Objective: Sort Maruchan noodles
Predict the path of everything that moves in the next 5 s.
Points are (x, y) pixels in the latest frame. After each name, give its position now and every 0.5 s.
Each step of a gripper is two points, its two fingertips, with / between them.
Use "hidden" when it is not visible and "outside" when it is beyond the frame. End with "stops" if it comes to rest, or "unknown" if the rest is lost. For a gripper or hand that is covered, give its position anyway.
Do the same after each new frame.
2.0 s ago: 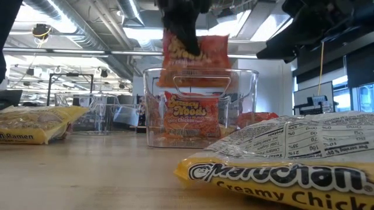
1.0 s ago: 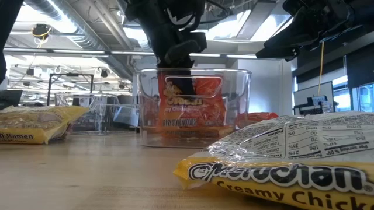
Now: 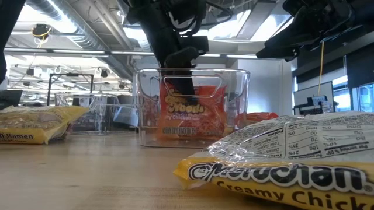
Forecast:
orange Saucy Noods packet: (256, 121) (256, 121) (256, 121) (256, 121) (256, 121) (256, 121) (257, 122) (259, 107) (261, 87) (264, 66) (263, 47)
robot's left gripper: (191, 103)/(194, 103) (195, 89)/(199, 89) (196, 46)/(200, 44) (196, 34)/(199, 25) (186, 31)/(187, 21) (186, 31)/(187, 22) (186, 32)/(186, 23) stops
robot's right gripper: (265, 37)/(259, 47) (265, 37)/(259, 47) (264, 37)/(258, 47) (255, 30)/(253, 39) (243, 66)/(251, 69) (247, 107)/(257, 103) (257, 123)/(266, 115) (262, 122)/(265, 119) (260, 89)/(261, 88) (262, 53)/(262, 53) (264, 31)/(263, 32)

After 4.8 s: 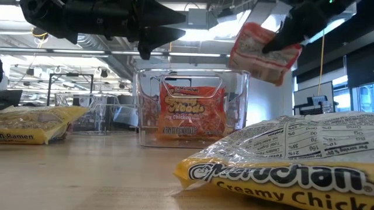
orange Saucy Noods packet: (265, 54) (259, 37) (249, 28) (237, 21) (232, 20) (229, 20) (228, 18) (228, 10) (226, 8) (227, 13) (227, 11)
robot's left gripper: (186, 33)/(186, 20) (186, 40)/(187, 20) (188, 40)/(187, 12) (195, 37)/(195, 8) (216, 37)/(217, 6) (225, 35)/(226, 11) (226, 33)/(227, 13) (220, 13)/outside (216, 12)/outside (217, 11)/(219, 2) (217, 1)/outside
robot's right gripper: (264, 43)/(264, 43) (266, 23)/(265, 23) (255, 21)/(254, 17) (250, 9)/(248, 5) (241, 8)/(240, 4) (242, 8)/(240, 4) (245, 16)/outside (268, 9)/outside (294, 32)/(289, 24) (307, 46)/(304, 52) (284, 27)/(279, 45)

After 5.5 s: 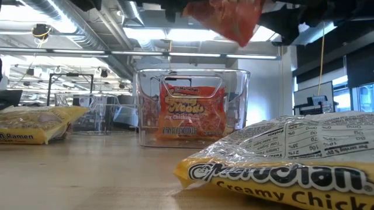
orange Saucy Noods packet: (226, 11) (225, 8) (224, 4) (223, 2) (223, 8) (218, 13) (215, 53) (211, 86) (207, 97) (201, 103) (195, 111)
clear plastic bin: (192, 108) (192, 108) (192, 108) (192, 108) (192, 108) (192, 108) (192, 108) (198, 108) (205, 108) stops
robot's left gripper: outside outside outside outside outside (157, 40)/(160, 38) (142, 57)/(143, 54) stops
robot's right gripper: outside/(253, 7) outside outside outside outside outside (202, 41)/(202, 45) (208, 76)/(207, 77) (202, 85)/(201, 86) (202, 100)/(200, 99) (195, 88)/(194, 86)

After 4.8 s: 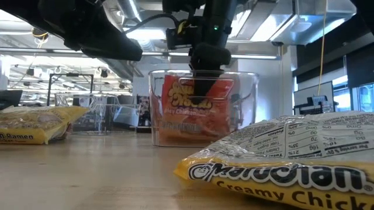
robot's left gripper: (142, 57)/(143, 54) (142, 57)/(143, 54) (142, 57)/(143, 53) (153, 44)/(154, 36) outside outside outside outside outside (96, 93)/(81, 81) (8, 149)/outside
robot's right gripper: (195, 96)/(195, 92) (194, 86)/(194, 81) (197, 75)/(195, 70) (246, 34)/(238, 38) outside outside outside outside outside outside/(265, 29) (183, 76)/(200, 106)

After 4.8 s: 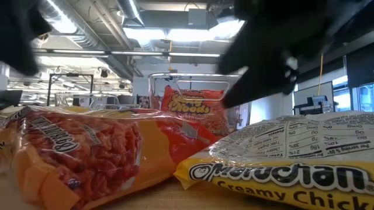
orange Saucy Noods packet: (104, 153) (109, 149) (113, 145) (117, 145) (114, 148) (105, 145) (117, 138) (130, 110) (158, 21) (212, 13) (206, 53)
yellow creamy chicken ramen packet: (295, 160) (295, 160) (295, 160) (295, 160) (299, 162) (307, 165) stops
robot's left gripper: (39, 79)/(9, 57) (20, 181)/outside (36, 172)/(4, 188) (44, 166)/(17, 180) (51, 161)/(28, 173) (62, 152)/(42, 162) (93, 121)/(81, 125) (60, 136)/(31, 140) (85, 64)/(69, 43) (127, 59)/(127, 42) (133, 61)/(135, 46)
robot's right gripper: (216, 55)/(223, 90) (159, 82)/(179, 118) (142, 52)/(163, 105) (147, 80)/(171, 118) (147, 105)/(173, 140) (98, 45)/(132, 111) (100, 60)/(126, 108) (109, 68)/(120, 90) outside (209, 1)/(210, 7) (200, 55)/(199, 58)

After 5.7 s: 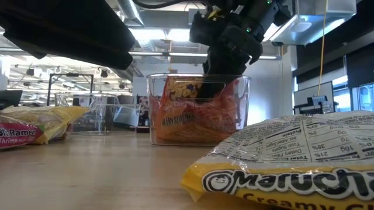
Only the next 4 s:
yellow creamy chicken ramen packet: (307, 165) (307, 165) (307, 165) (307, 165) (306, 165) (303, 166) (296, 157) (288, 141) (272, 105)
robot's left gripper: (133, 61)/(134, 46) (133, 61)/(134, 46) (142, 59)/(146, 43) (275, 19)/outside (239, 140)/(264, 126) (216, 131)/(235, 112) (197, 101)/(209, 91) (202, 142)/(216, 141) (210, 157)/(225, 149)
robot's right gripper: (198, 96)/(197, 97) (198, 94)/(196, 97) outside/(244, 14) outside outside/(365, 95) (283, 93)/(266, 93) outside outside/(350, 147) (297, 12)/(266, 50)

